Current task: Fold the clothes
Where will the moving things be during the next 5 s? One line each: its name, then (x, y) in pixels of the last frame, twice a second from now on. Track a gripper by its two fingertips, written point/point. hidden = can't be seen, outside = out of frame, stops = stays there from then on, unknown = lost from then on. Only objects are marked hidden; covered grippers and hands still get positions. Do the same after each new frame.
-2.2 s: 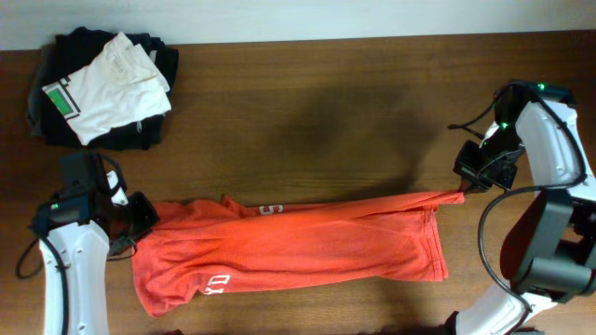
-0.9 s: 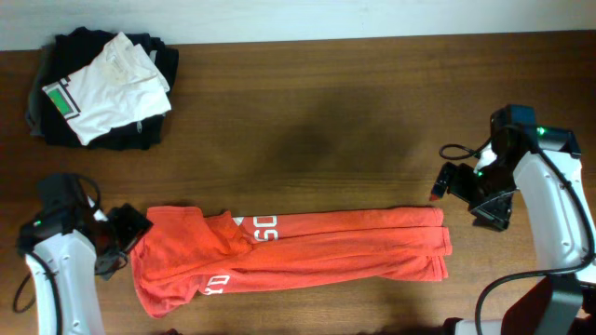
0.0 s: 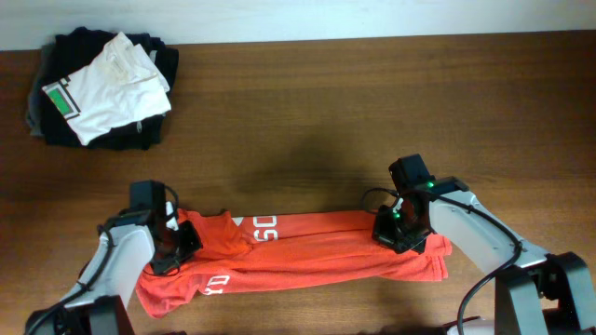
robot's left gripper: (191, 255)/(191, 255) (171, 256)/(171, 256) (138, 257)/(139, 255) (118, 259)/(144, 219) (120, 259)/(146, 220) (125, 261)/(151, 222) (138, 253)/(167, 217) stops
robot's right gripper: (381, 244)/(381, 244) (387, 246)/(388, 246) (417, 229)/(419, 231) (429, 208)/(465, 235) (415, 250)/(417, 252) (450, 209)/(450, 209) (426, 201)/(427, 202) (335, 234)/(336, 234) (317, 247)/(360, 246) (321, 258)/(325, 257) (333, 251)/(352, 250)

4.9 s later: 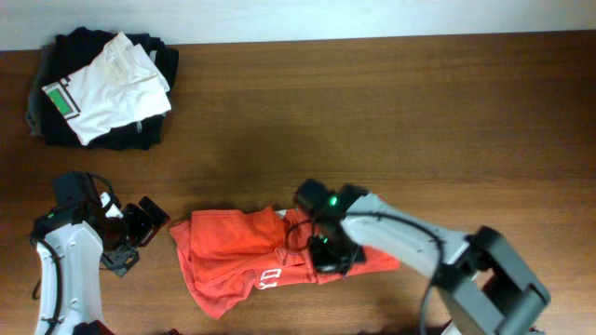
red t-shirt with white lettering: (277, 251) (277, 251) (277, 251) (294, 247) (321, 239) (348, 231) (354, 230) (356, 230) (336, 229) (301, 229) (265, 228)
robot's left gripper: (139, 256)/(168, 220) (139, 256)/(168, 220) (139, 256)/(168, 220) (139, 256)/(168, 219) (140, 255)/(169, 219) (170, 241)/(203, 214) (236, 258)/(270, 241) (274, 260)/(299, 247) (257, 260)/(257, 260) (197, 197)/(197, 197) (171, 225)/(181, 221)
robot's right gripper: (329, 271)/(332, 271) (371, 214)/(374, 214) (362, 214)/(363, 214) (380, 209)/(422, 216) (371, 238)/(373, 239) (427, 195)/(444, 204) (418, 198)/(457, 220) stops

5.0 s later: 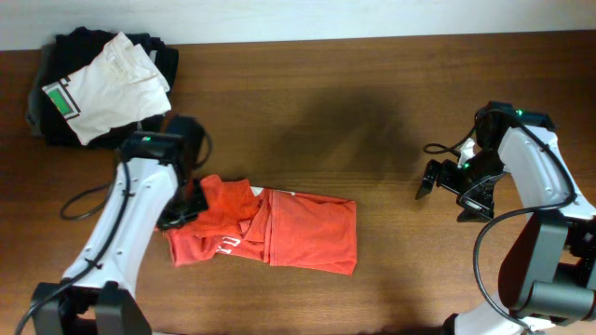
red t-shirt with white lettering: (265, 228) (255, 227) (255, 227) (255, 227) (263, 229) (271, 231) (278, 233) (287, 237) (292, 235) stops
robot's left gripper: (171, 225)/(181, 221) (122, 232)/(164, 204) (125, 233)/(159, 204) (161, 230)/(188, 207) (190, 234)/(191, 233) (177, 211)/(178, 210) (269, 217)/(271, 217) (291, 233)/(334, 232) (343, 236)/(378, 240) (277, 234)/(327, 237) (280, 252)/(306, 254)

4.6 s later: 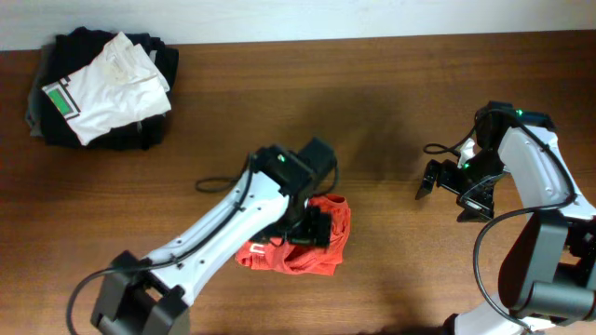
red t-shirt with white lettering: (295, 235) (296, 236) (293, 237) (293, 240) (297, 242) (298, 242) (303, 242) stops
robot's left gripper: (271, 241)/(319, 245) (285, 253)/(301, 254) (318, 261)/(318, 261) (334, 280)/(356, 289) (304, 222)/(343, 227) (328, 225)/(339, 227) (351, 232)/(356, 234) (346, 242)/(375, 252) (358, 225)/(376, 232) (357, 220)/(385, 230) (268, 213)/(285, 213)

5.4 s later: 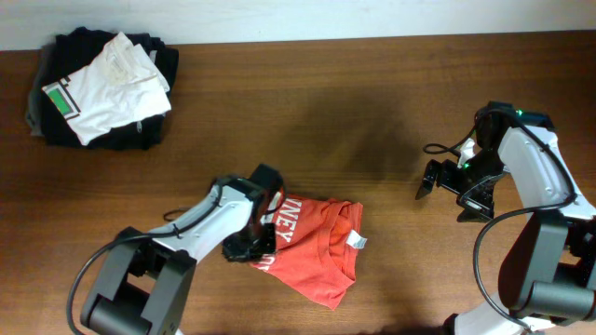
red t-shirt with white lettering: (306, 244) (308, 244) (309, 245) (310, 246) (311, 246) (311, 246) (304, 222) (270, 166) (208, 99) (180, 76) (175, 60)
robot's left gripper: (253, 263)/(253, 263) (282, 200)/(282, 200) (342, 206)/(342, 206) (319, 175)/(363, 182) (203, 189)/(242, 180) (253, 221)/(277, 213) (276, 232)/(278, 231) (229, 139)/(230, 139) (170, 91)/(172, 90) (148, 64)/(150, 63) (174, 36)/(175, 35)

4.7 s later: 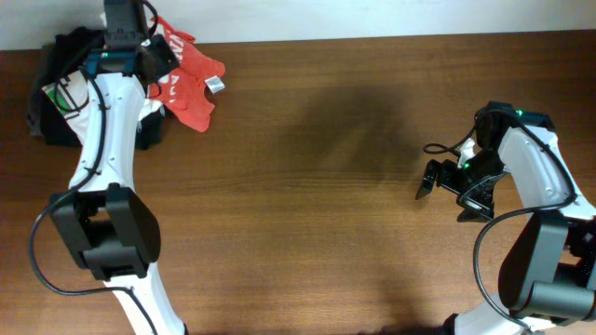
red t-shirt with white lettering: (177, 73) (173, 52) (143, 71) (119, 86) (120, 86) (124, 86) (118, 88) stops
robot's left gripper: (160, 58)/(162, 57) (143, 34)/(144, 33) (81, 84)/(88, 77) (31, 122)/(53, 101) (78, 60)/(78, 60) (83, 102)/(86, 100) (78, 47)/(88, 41) (128, 87)/(155, 73) (79, 90)/(130, 60) (164, 166)/(221, 152) (163, 194)/(227, 194)

